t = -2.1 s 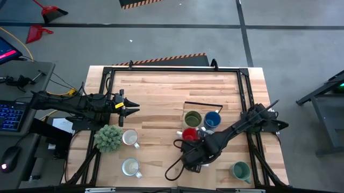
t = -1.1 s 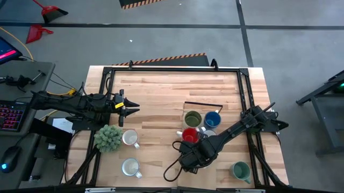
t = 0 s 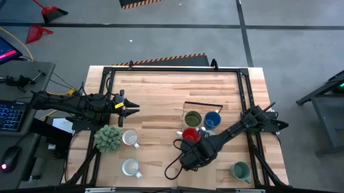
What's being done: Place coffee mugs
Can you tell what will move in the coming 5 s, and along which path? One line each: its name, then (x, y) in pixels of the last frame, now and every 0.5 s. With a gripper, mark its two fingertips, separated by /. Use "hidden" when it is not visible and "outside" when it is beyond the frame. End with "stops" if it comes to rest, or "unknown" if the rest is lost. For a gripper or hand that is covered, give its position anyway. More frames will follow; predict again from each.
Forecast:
robot's left gripper: (140, 107)/(140, 110) (140, 107)/(140, 110) (140, 107)/(140, 110) (140, 107)/(140, 110) (141, 112)/(141, 115) (136, 105)/(134, 111) (138, 105)/(137, 111) (139, 104)/(137, 109) (141, 105)/(140, 110) (143, 105)/(142, 110) (137, 118)/(136, 122)
robot's right gripper: (193, 149)/(193, 148) (192, 151)/(193, 147) (188, 152)/(189, 149) (192, 139)/(193, 135) (197, 130)/(198, 125) (218, 108)/(220, 104) (223, 106)/(225, 103) (231, 112)/(230, 109) (228, 126)/(227, 124) (222, 125)/(221, 124) (220, 122)/(220, 121)

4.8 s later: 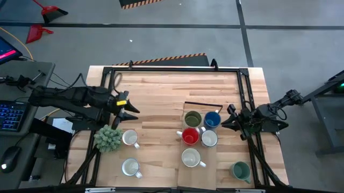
white patterned mug with reddish rim: (131, 138) (131, 138) (131, 138) (131, 138) (131, 138) (132, 137) (135, 135) (147, 134) (164, 140) (172, 151) (179, 162)
robot's left gripper: (140, 113)/(139, 118) (128, 121)/(128, 126) (129, 125)/(129, 130) (132, 129)/(133, 134) (133, 130)/(134, 134) (133, 129)/(133, 134) (134, 130)/(134, 130) (146, 126)/(146, 127) (166, 130)/(166, 130) (181, 140)/(181, 141) (179, 150)/(179, 150)
robot's right gripper: (222, 126)/(221, 124) (219, 117)/(219, 116) stops

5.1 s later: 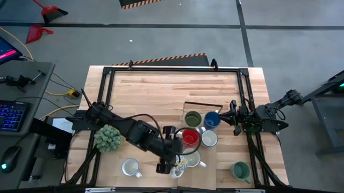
white patterned mug with reddish rim: (179, 165) (183, 169) (176, 175) (167, 171) (163, 171) (163, 168) (164, 160) (164, 156) stops
robot's left gripper: (178, 152)/(178, 152) (181, 158)/(181, 158) (175, 164)/(175, 164) (164, 157)/(164, 157) (163, 162)/(163, 162) (160, 161)/(160, 161) (163, 149)/(163, 150) (163, 148)/(163, 149) (163, 146)/(164, 150) (160, 143)/(161, 149) (157, 139)/(158, 145)

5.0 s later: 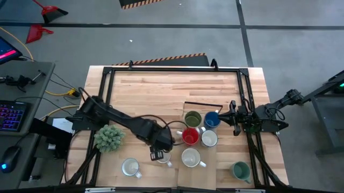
white mug with blue rim: (131, 167) (131, 167) (131, 167) (131, 167) (131, 167) (131, 167) (131, 168) (137, 168) (145, 172) (154, 176) (156, 176)
robot's left gripper: (157, 139)/(158, 145) (137, 136)/(138, 142) (129, 149)/(130, 156) (130, 156)/(131, 162) (129, 156)/(131, 162) (131, 159)/(133, 164) (131, 162)/(131, 163) (134, 163)/(134, 163) (143, 163)/(143, 164) (154, 168)/(154, 168) (155, 167)/(155, 168)

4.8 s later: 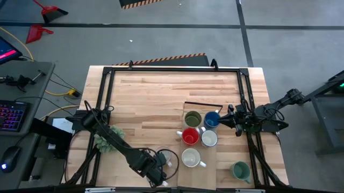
robot's left gripper: (154, 168)/(154, 168) (156, 167)/(156, 167) (155, 168)/(155, 168) (155, 168)/(156, 170) (155, 167)/(156, 171) (151, 167)/(154, 174) (144, 153)/(145, 159) (138, 114)/(139, 120) (140, 121)/(140, 127) (146, 112)/(147, 117) (146, 106)/(148, 110)
robot's right gripper: (217, 121)/(217, 120) (217, 121)/(217, 120) (217, 121)/(217, 120) (217, 121)/(217, 120) (217, 121)/(217, 120) (217, 121)/(217, 120) (217, 121)/(217, 120) (220, 116)/(220, 116) (231, 113)/(230, 112) (233, 123)/(232, 122) (242, 137)/(242, 137)

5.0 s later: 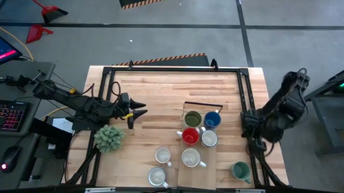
teal green mug: (240, 171) (240, 171) (240, 171) (240, 171) (240, 171) (241, 171) (239, 169) (228, 163) (218, 156) (213, 159) (211, 159)
robot's right gripper: (242, 137)/(242, 137) (248, 157)/(248, 154) (241, 162)/(241, 158) (238, 165)/(239, 161) (237, 166)/(237, 162) (238, 163)/(238, 163) (242, 160)/(242, 160) (234, 154)/(234, 154) (219, 146)/(219, 146) (213, 149)/(213, 149) (210, 150)/(210, 150)

